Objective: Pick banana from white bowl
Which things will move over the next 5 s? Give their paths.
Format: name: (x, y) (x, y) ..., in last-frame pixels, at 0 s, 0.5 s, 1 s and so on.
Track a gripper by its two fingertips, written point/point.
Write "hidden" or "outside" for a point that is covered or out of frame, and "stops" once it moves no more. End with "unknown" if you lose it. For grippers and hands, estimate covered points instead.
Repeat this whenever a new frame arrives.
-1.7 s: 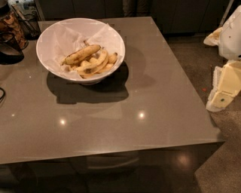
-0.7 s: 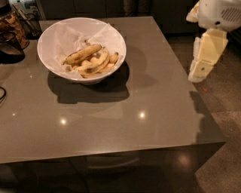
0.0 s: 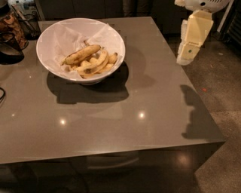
white robot gripper with cream fingers: (181, 63)/(177, 3) (175, 61)/(172, 3) (165, 59)/(160, 5) (153, 56)/(146, 6) (143, 54)/(133, 5) (140, 52)/(129, 4) (133, 52)/(118, 6) (128, 54)/(111, 10) (122, 52)/(108, 16) (117, 49)/(106, 18) (118, 50)/(107, 21)

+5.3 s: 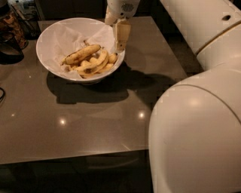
white robot gripper with cream fingers: (119, 51)/(108, 23) (119, 53)/(106, 25) (114, 52)/(99, 24) (111, 51)/(95, 23) (110, 51)/(93, 22) (112, 52)/(95, 24) (114, 52)/(97, 25) (116, 54)/(100, 28) (114, 55)/(99, 30) (112, 56)/(96, 31) (110, 56)/(94, 32)

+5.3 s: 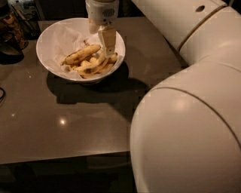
white robot gripper with cream fingers: (108, 57)/(93, 32) (111, 58)/(92, 28) (113, 59)/(90, 24) (114, 61)/(87, 23) (110, 66)/(79, 26) (107, 69)/(72, 28) (110, 70)/(77, 28) (116, 67)/(86, 29) (117, 64)/(93, 35) (111, 62)/(94, 40) (108, 62)/(91, 41)

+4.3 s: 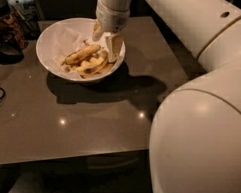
curved banana with dark bruise: (95, 63) (95, 63) (93, 63) (92, 64) (90, 64) (89, 65) stops
speckled yellow banana: (82, 54) (82, 54) (80, 54) (78, 54) (76, 54) (76, 54) (78, 55) stops
white robot gripper with cream fingers: (111, 62)/(95, 40) (109, 62)/(92, 40) (106, 63)/(89, 43) (103, 64)/(87, 48) (99, 66)/(84, 52) (97, 65)/(82, 51) (96, 64)/(79, 46) (97, 60)/(78, 42) (96, 60)/(78, 42) (94, 64)/(77, 48) (93, 68)/(77, 52)

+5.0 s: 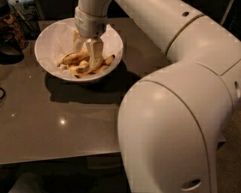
curved banana with dark bruise: (88, 65) (88, 65) (88, 65) (88, 65) (88, 65) (88, 65) (88, 66) (88, 67) (88, 67) (87, 67) (83, 65)
white robot gripper with cream fingers: (93, 68)/(77, 52) (92, 69)/(76, 54) (93, 70)/(76, 56) (94, 72)/(77, 58) (96, 74)/(80, 60) (97, 74)/(82, 61) (96, 73)/(83, 63) (94, 73)/(85, 64) (94, 74)/(85, 66) (94, 74)/(85, 66) (92, 71)/(83, 64)

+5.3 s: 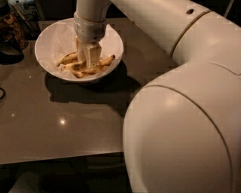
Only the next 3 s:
curved banana with dark bruise: (80, 63) (75, 61) (70, 56) (69, 56) (69, 60) (69, 61) (69, 67)
speckled yellow banana: (78, 55) (79, 55) (84, 57) stops
white robot gripper with cream fingers: (90, 68)/(82, 62) (86, 66)/(78, 59) (81, 61)/(73, 53) (80, 62)/(72, 53) (82, 66)/(74, 57) (82, 69)/(75, 59) (82, 75)/(75, 64)

